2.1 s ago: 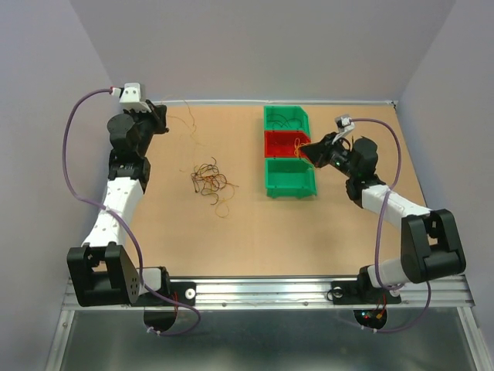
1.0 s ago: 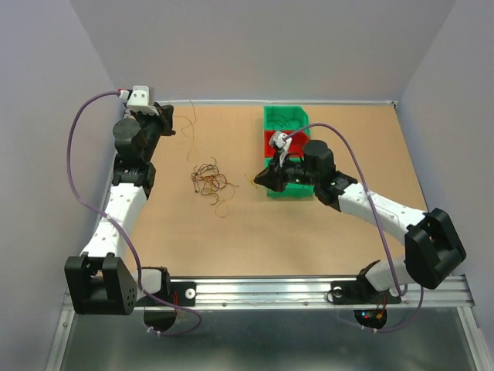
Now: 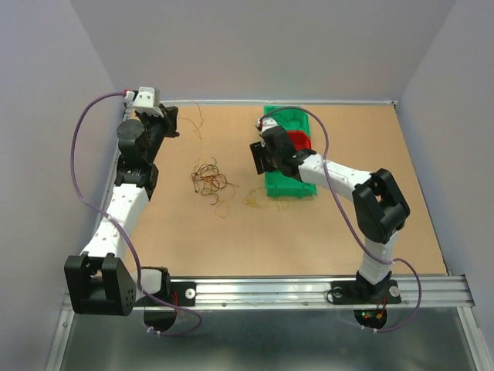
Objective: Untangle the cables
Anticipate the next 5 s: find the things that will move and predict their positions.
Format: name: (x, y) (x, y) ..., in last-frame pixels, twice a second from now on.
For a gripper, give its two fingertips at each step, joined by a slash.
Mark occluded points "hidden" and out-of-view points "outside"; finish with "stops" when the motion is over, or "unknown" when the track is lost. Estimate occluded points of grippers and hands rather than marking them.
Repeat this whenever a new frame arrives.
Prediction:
joined green and red bins: (288, 151) (281, 151) (284, 155) (287, 154) (291, 146) (293, 142) (292, 142) (293, 152) stops
yellow cable: (264, 201) (264, 201) (264, 202) (265, 202) (265, 202) (265, 202) (265, 202) (265, 202) (265, 202) (263, 190) (261, 177)
robot's right gripper: (259, 164)/(273, 159) (271, 174)/(272, 173) (285, 184)/(286, 183) (284, 180)/(285, 179) (290, 179)/(291, 178) (289, 175)/(290, 174) (283, 167)/(284, 166) (274, 174)/(283, 170) (259, 178)/(274, 167) (248, 203)/(260, 191) (253, 203)/(253, 203)

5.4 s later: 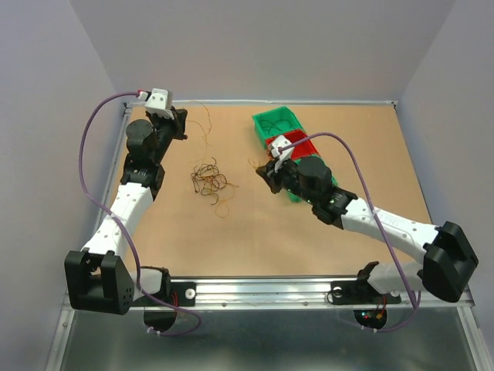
joined green and red bins: (293, 152) (293, 152) (293, 152) (293, 152) (293, 152) (293, 152) (293, 152) (292, 151) (290, 150) (288, 150) (278, 155)
yellow cable: (260, 167) (293, 144) (295, 160) (293, 170) (295, 170) (292, 169) (293, 170) (294, 171) (294, 172) (293, 174) (276, 177)
yellow cable: (203, 131) (206, 132) (208, 133) (212, 135) (232, 144) (235, 146) (236, 147) (238, 149) (241, 153) (245, 156) (244, 159)
robot's left gripper: (186, 110)/(186, 110) (189, 111)/(189, 111) (192, 112)/(192, 112) (198, 113)/(198, 113) (221, 125)/(221, 125) (225, 126)/(225, 126) (224, 126)/(224, 126) (225, 126)/(225, 126) (233, 130)/(233, 130) (235, 132)/(235, 132) (236, 133)/(236, 133)
robot's right gripper: (256, 169)/(256, 169) (285, 145)/(285, 145) (292, 163)/(292, 163) (291, 171)/(300, 168) (286, 169)/(299, 162) (284, 172)/(293, 169) (289, 170)/(289, 170) (293, 171)/(293, 171) (293, 163)/(296, 162) (282, 174)/(287, 173) (265, 173)/(273, 170)

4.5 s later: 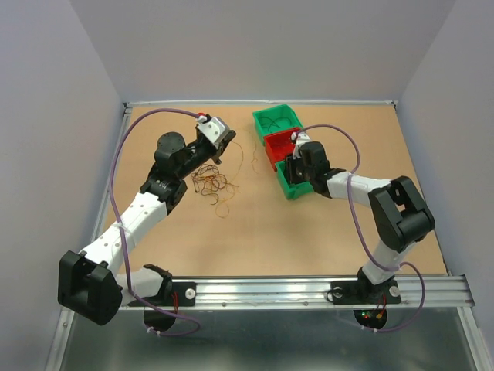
joined green and red bins: (288, 150) (278, 155) stops
yellow cable: (293, 174) (276, 177) (276, 178) (276, 178) hidden hidden hidden hidden hidden hidden (275, 179)
yellow cable: (245, 156) (244, 159) (244, 160) (244, 161) (241, 160) (236, 153) (237, 150) (234, 154) (227, 164) (240, 163) (260, 155)
robot's left gripper: (235, 132)/(235, 132) (236, 133)/(236, 133) (237, 134)/(237, 134) (237, 135)/(237, 135) (237, 136)/(237, 136) (223, 129)/(223, 129) (223, 129)/(223, 129) (224, 130)/(224, 130) (215, 125)/(217, 126) (206, 127)/(214, 130) (228, 133)/(237, 142)
robot's right gripper: (282, 174)/(287, 173) (265, 173)/(273, 170) (262, 170)/(277, 160) (251, 172)/(266, 158) (232, 170)/(238, 165) (231, 170)/(238, 164) (229, 170)/(249, 154) (235, 150)/(237, 149) (222, 165)/(222, 165) (234, 164)/(234, 164) (268, 135)/(268, 135)

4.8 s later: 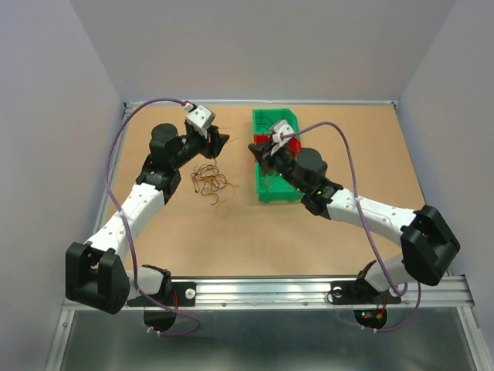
yellow cable: (255, 152) (266, 158) (277, 164) (279, 170) (281, 176) (283, 181) (279, 182) (274, 182) (272, 182) (272, 182) (277, 184)
robot's left gripper: (219, 127)/(229, 135) (232, 137)/(241, 147) (234, 138)/(242, 147) (234, 138)/(242, 148) (237, 140)/(245, 150) (242, 145)/(250, 155) (244, 147)/(252, 157) (243, 151)/(249, 157) (239, 149)/(245, 155) (248, 165)/(253, 170) (254, 170)/(254, 170)
robot's right gripper: (250, 144)/(250, 144) (282, 140)/(282, 140) (278, 160)/(278, 160) (267, 165)/(267, 165) (274, 175)/(274, 175) (281, 178)/(281, 178) (277, 180)/(277, 180) (263, 186)/(263, 186) (263, 185)/(263, 185) (263, 185)/(264, 184) (263, 185)/(270, 179)

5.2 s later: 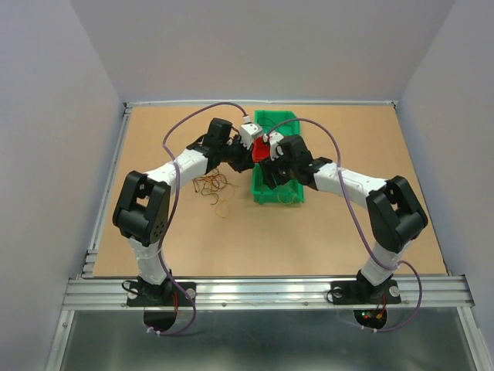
yellow cable: (280, 186) (279, 180) (278, 176) stops
robot's left gripper: (255, 166)/(255, 166) (256, 168)/(256, 168) (255, 168)/(255, 168) (255, 168)/(255, 168) (256, 169)/(256, 169) (263, 173)/(263, 173) stops
robot's right gripper: (263, 182)/(275, 174) (277, 186)/(289, 179) (278, 196)/(290, 190) (285, 191)/(290, 188) (293, 191)/(293, 191) (284, 172)/(284, 172) (286, 177)/(294, 174) (289, 193)/(307, 188) (301, 197)/(301, 196) (294, 181)/(294, 181) (276, 167)/(276, 167)

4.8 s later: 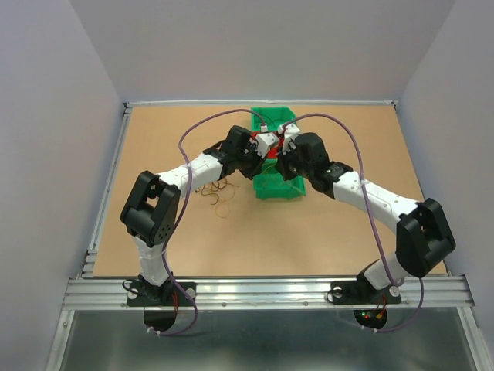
robot's left gripper: (261, 172)/(261, 172) (262, 174)/(262, 174) (261, 175)/(266, 181) (250, 157)/(257, 165) (247, 159)/(254, 167) (239, 151)/(247, 158) stops
robot's right gripper: (276, 166)/(276, 166) (277, 174)/(277, 174) (274, 184)/(274, 184) (272, 178)/(279, 174) (278, 166)/(289, 161) (297, 180)/(311, 179) (309, 182)/(318, 184) (304, 184)/(308, 184) (309, 171)/(309, 171) (292, 173)/(292, 173) (280, 182)/(280, 182)

